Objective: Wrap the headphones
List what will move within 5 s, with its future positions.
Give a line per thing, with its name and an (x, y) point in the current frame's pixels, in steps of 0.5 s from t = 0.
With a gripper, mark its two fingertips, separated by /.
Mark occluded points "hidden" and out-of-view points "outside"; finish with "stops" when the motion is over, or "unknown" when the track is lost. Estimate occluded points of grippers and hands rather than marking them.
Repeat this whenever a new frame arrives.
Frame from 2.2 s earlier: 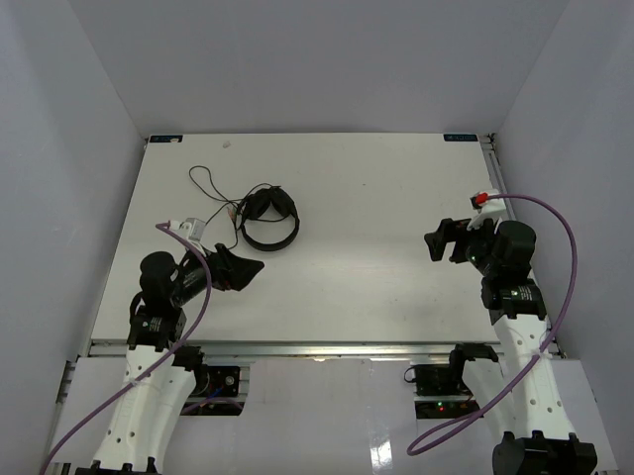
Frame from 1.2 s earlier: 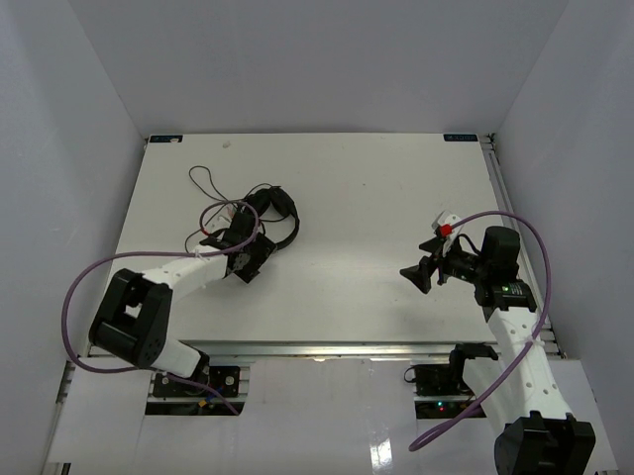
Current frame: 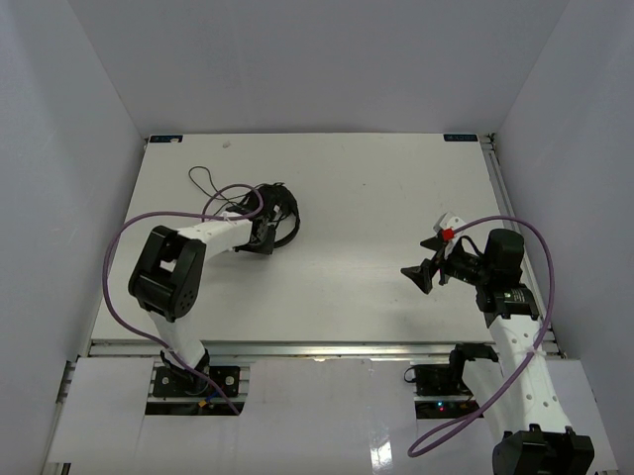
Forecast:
black headphones: (270, 214) (288, 223) (305, 240) (317, 253) (321, 254) (325, 253) (326, 196) (322, 152) (310, 156) (307, 205) (317, 250)
thin black headphone cable: (224, 204) (244, 201) (262, 213) (272, 226) (275, 230) (276, 234) (278, 227) (280, 221) (290, 219) (305, 211) (314, 201)
robot's left gripper: (268, 249)/(269, 245) (258, 248)/(260, 246) (275, 227)/(278, 229) (283, 232)/(286, 234) (291, 244)/(294, 246) (297, 231)/(299, 233) (300, 190)/(303, 191) (285, 128)/(287, 128) (261, 159)/(264, 159) (267, 206)/(271, 207) (283, 237)/(286, 238)
robot's right gripper: (401, 268)/(419, 243) (401, 268)/(419, 243) (378, 247)/(391, 216) (369, 255)/(368, 217) (334, 260)/(325, 224) (319, 270)/(309, 250) (321, 278)/(312, 258) (318, 265)/(316, 260) (347, 197)/(347, 197) (389, 144)/(389, 144) (342, 122)/(342, 122)

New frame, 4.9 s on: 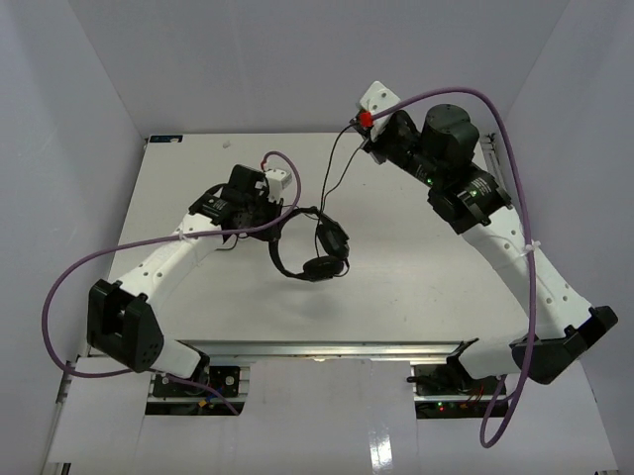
black headphones: (312, 245) (325, 260) (321, 249) (328, 185) (343, 121) (328, 88) (283, 57) (273, 57) (245, 48) (241, 56) (239, 61)
thin black headphone cable: (313, 200) (315, 204) (311, 208) (304, 212) (297, 204) (295, 200) (282, 205) stops
robot's left gripper: (278, 234)/(281, 236) (291, 245)/(294, 246) (288, 243)/(291, 245) (286, 163)/(289, 164) (303, 114)/(307, 114) (296, 69)/(300, 69) (233, 66)/(236, 65) (224, 72)/(228, 70) (201, 64)/(204, 62) (202, 76)/(205, 74) (195, 78)/(198, 76)
robot's right gripper: (352, 121)/(352, 120) (338, 121)/(338, 121) (336, 134)/(336, 134) (351, 185)/(351, 185) (315, 212)/(315, 212) (309, 235)/(309, 233) (315, 257)/(315, 257) (315, 261)/(315, 261) (317, 259)/(317, 259) (325, 239)/(324, 239) (332, 244)/(332, 244)

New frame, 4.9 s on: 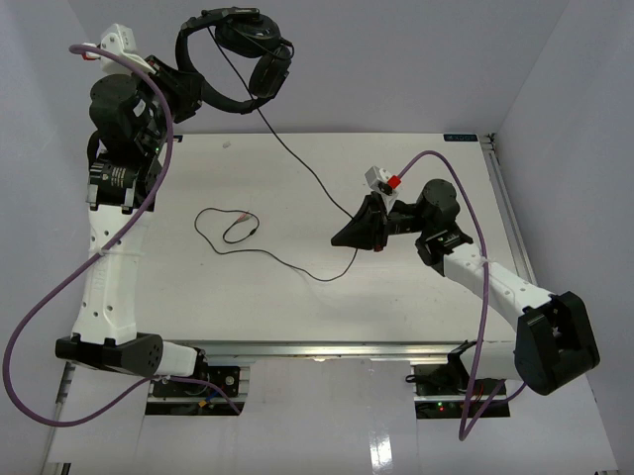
black headphones: (238, 57) (243, 70) (258, 112) (295, 185) (301, 209) (299, 219) (310, 234) (318, 241) (320, 238) (336, 206) (346, 150)
thin black headphone cable: (281, 205) (281, 210) (267, 220) (272, 228) (283, 227) (290, 226) (301, 228) (311, 224) (318, 220) (312, 216) (306, 205)
robot's left gripper: (196, 76)/(199, 74) (197, 86)/(201, 85) (214, 120)/(217, 119) (256, 182)/(259, 182) (267, 208)/(270, 209) (260, 210)/(263, 211) (273, 223)/(276, 224) (283, 226)/(286, 227) (285, 224)/(288, 226) (296, 204)/(299, 205) (302, 145)/(305, 146)
robot's right gripper: (330, 241)/(330, 241) (329, 256)/(329, 256) (296, 249)/(296, 248) (316, 194)/(316, 194) (335, 163)/(335, 163) (346, 149)/(346, 149) (329, 153)/(329, 153) (321, 154)/(321, 154) (339, 152)/(339, 152) (337, 179)/(337, 178) (322, 215)/(322, 215)

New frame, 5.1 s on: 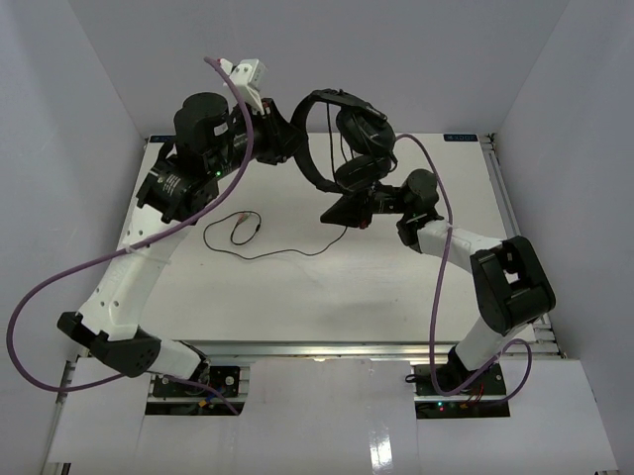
black headphones: (348, 142) (334, 80) (287, 72) (270, 123) (285, 193) (310, 236) (315, 243) (315, 250) (315, 249) (314, 249) (319, 233)
thin black headphone cable: (305, 204) (304, 190) (292, 185) (283, 197) (298, 213) (314, 230) (318, 233) (319, 234) (320, 232) (321, 229) (324, 225)
robot's left gripper: (304, 134)/(308, 135) (281, 72)/(285, 72) (227, 73)/(230, 72) (227, 150)/(230, 150) (250, 195)/(253, 195) (273, 223)/(276, 224) (284, 229)/(287, 231) (267, 234)/(271, 235) (270, 235)/(273, 236) (278, 237)/(281, 239) (280, 216)/(283, 217)
robot's right gripper: (319, 219)/(319, 219) (313, 245)/(313, 244) (314, 251)/(314, 251) (317, 215)/(317, 215) (342, 171)/(342, 171) (337, 150)/(337, 150) (322, 148)/(322, 148) (332, 147)/(332, 147) (331, 148)/(331, 147) (315, 159)/(315, 159) (337, 167)/(337, 167)

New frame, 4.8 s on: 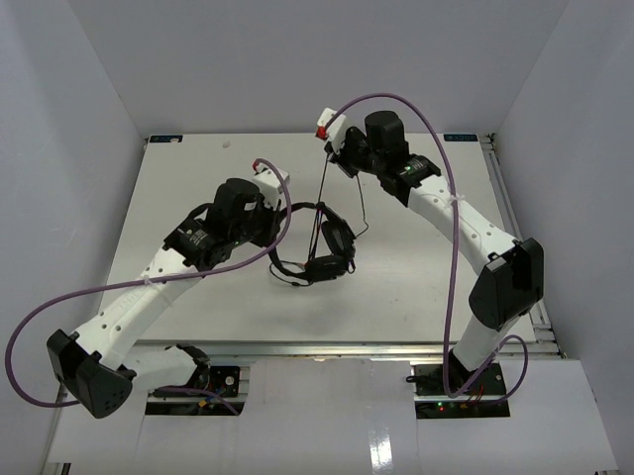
black headphones: (315, 243) (325, 213) (337, 136) (292, 110) (271, 130) (281, 191) (303, 229) (317, 243) (323, 249) (325, 245) (326, 235)
thin black headphone cable: (322, 226) (327, 221) (328, 181) (304, 171) (293, 187) (308, 210) (320, 220) (325, 222) (327, 224) (331, 227) (339, 219)
robot's left gripper: (277, 227)/(280, 229) (285, 199)/(289, 200) (293, 115)/(297, 116) (252, 73)/(257, 73) (214, 113)/(218, 113) (239, 195)/(243, 195) (279, 232)/(282, 234) (283, 227)/(286, 228) (291, 238)/(294, 239) (294, 224)/(297, 226) (291, 211)/(294, 213)
robot's right gripper: (329, 155)/(329, 155) (331, 179)/(331, 179) (312, 215)/(312, 215) (313, 243)/(313, 243) (311, 269)/(311, 269) (329, 194)/(329, 194) (328, 169)/(328, 169) (341, 157)/(341, 157) (324, 157)/(324, 157) (334, 176)/(334, 176) (358, 163)/(358, 163)

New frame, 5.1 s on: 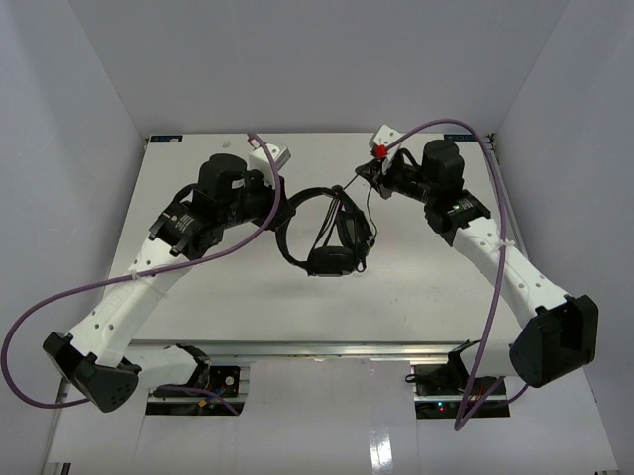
black headphones: (327, 233) (344, 203) (350, 138) (338, 106) (291, 136) (295, 183) (312, 219) (320, 233) (322, 246) (322, 253) (320, 256)
thin black headphone cable: (341, 216) (352, 204) (347, 157) (338, 142) (305, 166) (311, 199) (329, 212) (334, 220) (331, 233) (332, 239) (333, 238)
robot's left gripper: (293, 209)/(296, 210) (309, 176)/(311, 177) (311, 111)/(314, 112) (290, 93)/(294, 93) (245, 130)/(249, 130) (262, 181)/(265, 181) (289, 217)/(292, 218) (297, 219)/(300, 220) (297, 228)/(299, 229) (295, 233)/(298, 235) (291, 241)/(294, 243)
robot's right gripper: (355, 170)/(356, 170) (335, 194)/(335, 194) (318, 223)/(318, 222) (313, 243)/(312, 242) (317, 229)/(317, 229) (333, 215)/(333, 215) (333, 185)/(333, 185) (326, 186)/(326, 186) (329, 203)/(326, 185) (335, 206)/(334, 182) (341, 195)/(344, 170)

